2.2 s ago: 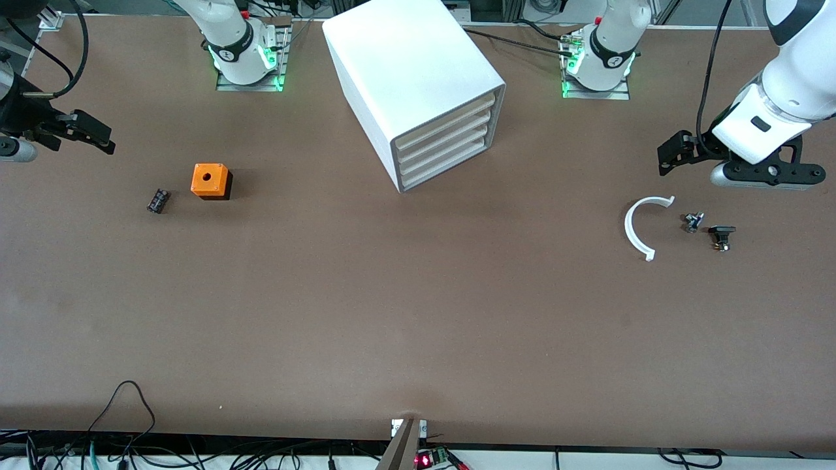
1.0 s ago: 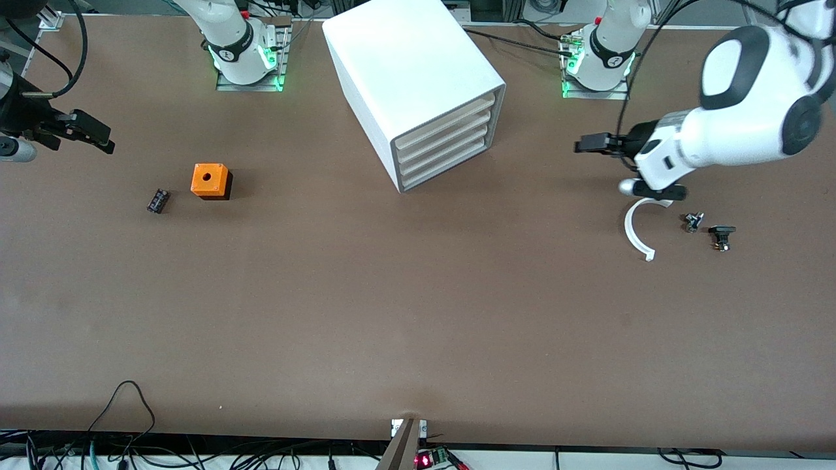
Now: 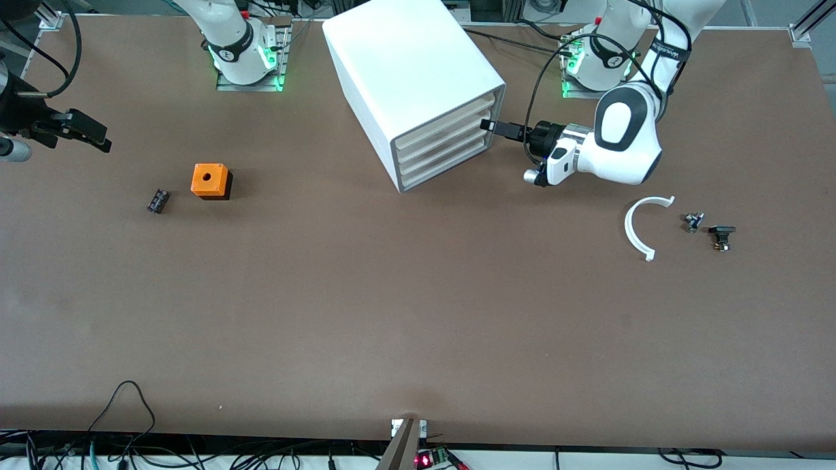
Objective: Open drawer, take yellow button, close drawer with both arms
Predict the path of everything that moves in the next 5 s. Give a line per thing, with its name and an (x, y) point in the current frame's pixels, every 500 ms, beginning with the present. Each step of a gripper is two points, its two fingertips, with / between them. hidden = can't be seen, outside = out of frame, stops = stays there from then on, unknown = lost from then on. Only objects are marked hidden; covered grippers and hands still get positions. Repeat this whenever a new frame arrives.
white drawer: (435, 97) (435, 97) (447, 111) (463, 133) (467, 144) stops
yellow button with black body: hidden hidden hidden (465, 142) (469, 155) stops
robot's left gripper: (481, 123)/(497, 128) (454, 110)/(470, 115) (461, 116)/(469, 119) (492, 151)/(497, 153) (510, 169)/(524, 174) (558, 171)/(586, 183) (648, 163)/(693, 177) (686, 157)/(738, 168) (698, 158)/(751, 169) stops
robot's right gripper: (57, 144)/(106, 148) (57, 144)/(107, 148) (64, 148)/(113, 152) (77, 163)/(125, 165) (101, 182)/(150, 181) (225, 205)/(268, 189) (360, 191)/(390, 155) (435, 184)/(447, 143) (452, 178)/(449, 139) (457, 177)/(450, 139) (460, 175)/(453, 139)

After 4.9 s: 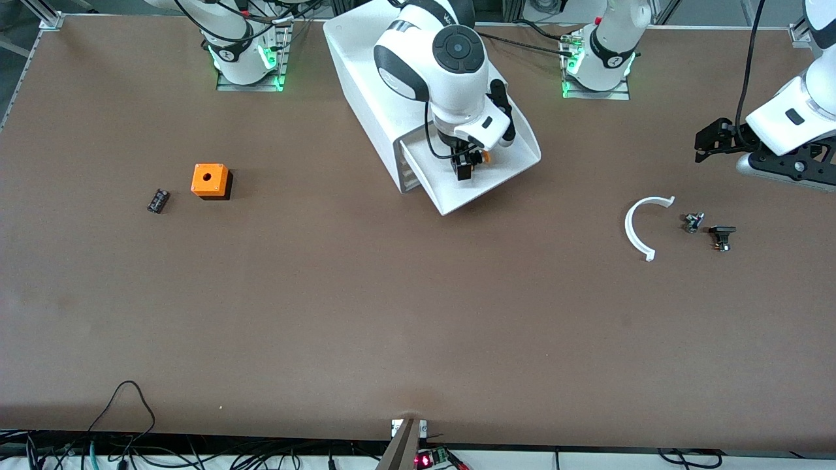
white drawer: (469, 149) (469, 149) (469, 149) (469, 149) (469, 149) (469, 149) (469, 149) (466, 146) (453, 131) (437, 100) (435, 97)
yellow button with black body: (470, 161) (470, 161) (470, 160) (470, 160) (441, 174) (351, 202) (260, 229) (197, 247) (203, 240) stops
robot's left gripper: (698, 159)/(750, 170) (698, 159)/(750, 170) (699, 159)/(751, 170) (707, 160)/(759, 170) (703, 175)/(756, 186) (649, 197)/(697, 200) (565, 219)/(604, 213) (516, 209)/(551, 202) (480, 179)/(515, 175) (455, 144)/(491, 140) (457, 144)/(492, 140)
robot's right gripper: (460, 174)/(453, 138) (461, 179)/(454, 145) (463, 172)/(459, 154) (464, 170)/(461, 154) (427, 194)/(431, 176) (282, 250)/(299, 239) (200, 250)/(217, 244) (190, 241)/(205, 236) (193, 235)/(207, 231) (180, 237)/(208, 232) (152, 217)/(195, 216)

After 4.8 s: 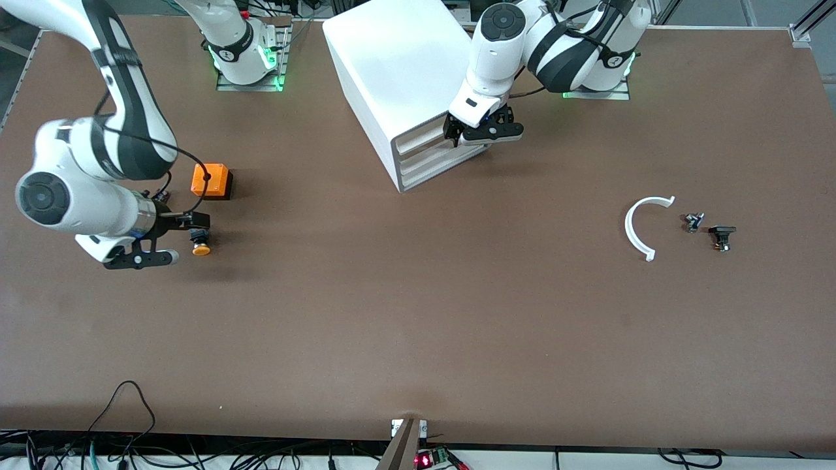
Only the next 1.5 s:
robot's left gripper: (456, 143)/(491, 139) (479, 161)/(516, 158) (587, 192)/(631, 191) (672, 168)/(725, 173)
robot's right gripper: (165, 227)/(204, 225) (130, 212)/(178, 210) (58, 194)/(113, 199) (10, 162)/(68, 172)

